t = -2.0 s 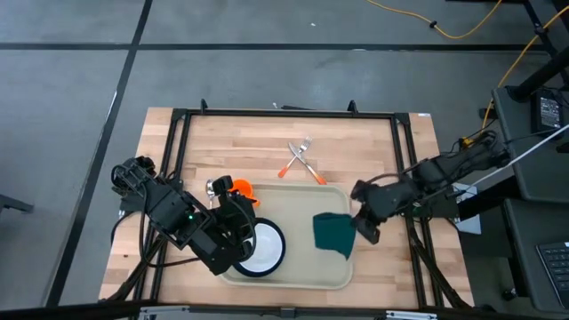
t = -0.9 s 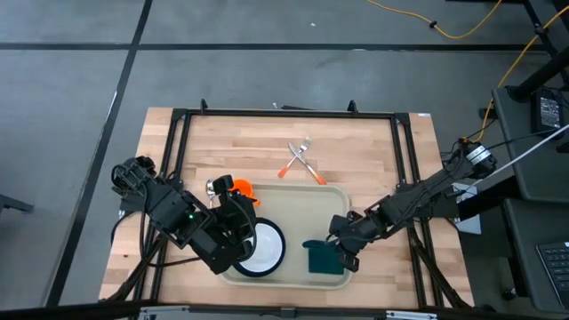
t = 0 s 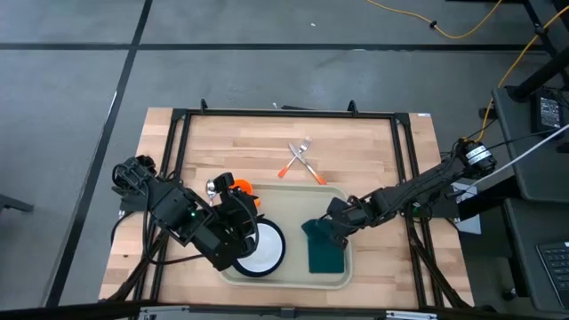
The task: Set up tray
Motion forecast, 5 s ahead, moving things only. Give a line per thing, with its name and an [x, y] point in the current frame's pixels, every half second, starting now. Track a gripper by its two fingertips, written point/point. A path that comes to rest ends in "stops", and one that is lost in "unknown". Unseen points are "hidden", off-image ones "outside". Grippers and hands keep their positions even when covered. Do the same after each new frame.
robot's right gripper: [332, 228]/[332, 228] [337, 218]/[337, 217] [337, 217]/[337, 217] [338, 217]/[338, 217] [339, 216]/[339, 216] [335, 214]/[335, 214] [336, 214]/[336, 213] [337, 214]/[337, 213] [336, 215]/[338, 211] [340, 216]/[346, 206] [322, 203]/[330, 190]

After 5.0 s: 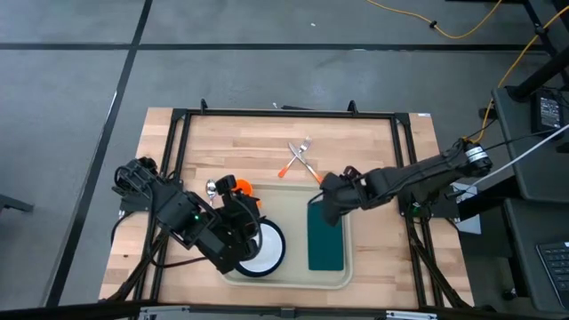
orange-handled knife: [307, 164] [307, 164] [307, 164] [307, 164] [307, 164] [307, 164] [308, 164] [309, 160] [310, 163] [314, 183] [331, 214]
robot's left gripper: [260, 200]/[265, 216] [264, 183]/[270, 198] [268, 153]/[275, 166] [252, 116]/[261, 129] [242, 108]/[252, 122] [243, 109]/[253, 122] [244, 109]/[253, 123] [243, 109]/[252, 123] [211, 77]/[223, 90] [216, 85]/[224, 100] [219, 88]/[225, 103]
robot's right gripper: [322, 203]/[330, 190] [312, 176]/[319, 165] [306, 164]/[313, 154] [304, 169]/[312, 160] [304, 170]/[312, 162] [307, 168]/[311, 164] [308, 167]/[308, 166] [304, 159]/[305, 158] [312, 167]/[312, 166] [312, 176]/[312, 176] [330, 214]/[331, 213]

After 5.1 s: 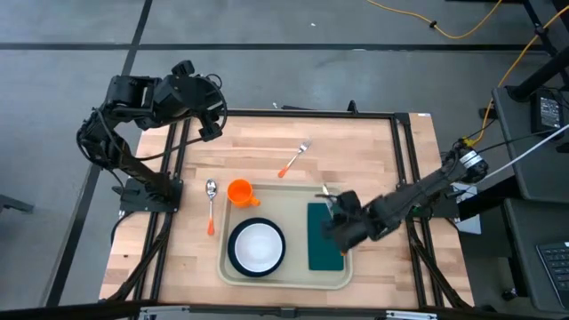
orange-handled knife: [334, 220] [333, 230] [335, 234] stops
robot's left gripper: [219, 88]/[225, 103] [220, 91]/[226, 105] [222, 91]/[227, 106] [222, 91]/[227, 107] [224, 92]/[229, 108] [225, 93]/[230, 109] [225, 93]/[230, 109] [225, 93]/[230, 109] [225, 94]/[230, 109] [226, 94]/[230, 110] [229, 109]/[231, 124]
robot's right gripper: [333, 220]/[334, 220] [331, 234]/[332, 234] [333, 239]/[335, 239] [338, 238]/[339, 238] [338, 238]/[339, 238] [337, 236]/[339, 236] [336, 237]/[338, 237] [335, 239]/[337, 239] [332, 240]/[338, 241] [334, 218]/[346, 218] [323, 190]/[335, 188]

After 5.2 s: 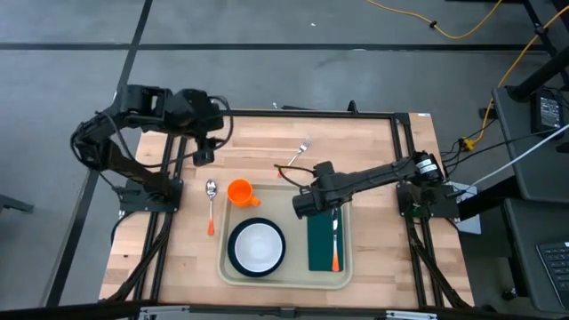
orange-handled spoon: [211, 207] [211, 207] [211, 207] [212, 207] [213, 208] [214, 208] [210, 189] [206, 170] [209, 162] [222, 170] [236, 178]
robot's left gripper: [223, 125]/[225, 139] [205, 160]/[213, 168] [205, 198]/[215, 203] [206, 204]/[216, 209] [209, 205]/[218, 209] [211, 206]/[217, 208] [213, 205]/[213, 205] [209, 186]/[210, 186] [195, 137]/[195, 137] [196, 137]/[196, 137] [217, 159]/[217, 159]
robot's right gripper: [325, 185]/[336, 182] [327, 165]/[338, 159] [344, 146]/[355, 138] [347, 144]/[357, 136] [347, 145]/[357, 136] [347, 146]/[357, 137] [347, 147]/[357, 138] [347, 147]/[357, 138] [347, 151]/[356, 142] stops

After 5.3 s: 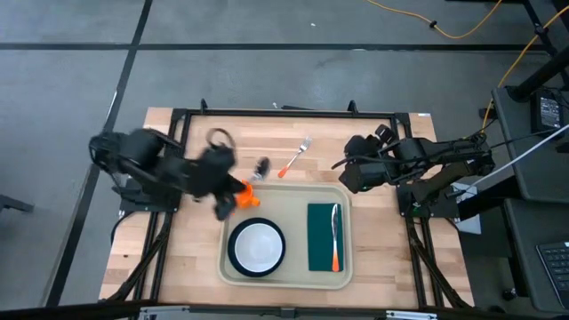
orange-handled spoon: [244, 183] [266, 192] [289, 200] [309, 209] [318, 222] [325, 234] stops
robot's left gripper: [243, 186]/[244, 186] [282, 209]/[282, 209] [309, 216]/[309, 216] [310, 205]/[310, 205] [323, 219]/[323, 219] [327, 233]/[327, 233] [325, 233]/[325, 233] [329, 230]/[330, 230] stops
robot's right gripper: [347, 155]/[355, 145] [351, 148]/[360, 138] [361, 143]/[370, 133] [362, 145]/[369, 132] [376, 137]/[382, 124] [390, 130]/[397, 117] stops

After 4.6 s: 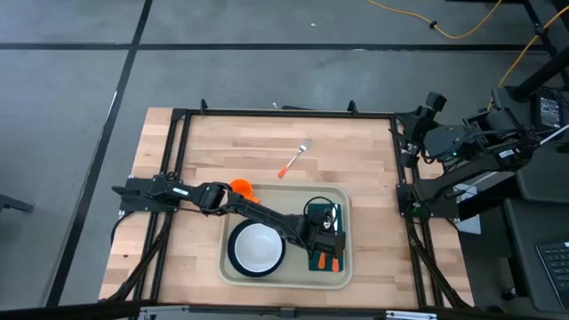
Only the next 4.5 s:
robot's left gripper: [326, 236]/[328, 236] [326, 232]/[331, 232] [321, 231]/[326, 232] [321, 228]/[326, 229] [324, 223]/[328, 224] [321, 217]/[326, 219] [328, 199]/[328, 199] [308, 156]/[308, 156] [233, 125]/[233, 125] [179, 95]/[179, 96]
robot's right gripper: [389, 129]/[395, 116] [389, 129]/[395, 116] [390, 129]/[395, 116] [390, 130]/[395, 116] [390, 130]/[395, 116] [390, 130]/[395, 116] [389, 129]/[396, 116] [384, 130]/[392, 119] [344, 145]/[351, 134] [317, 136]/[326, 130]

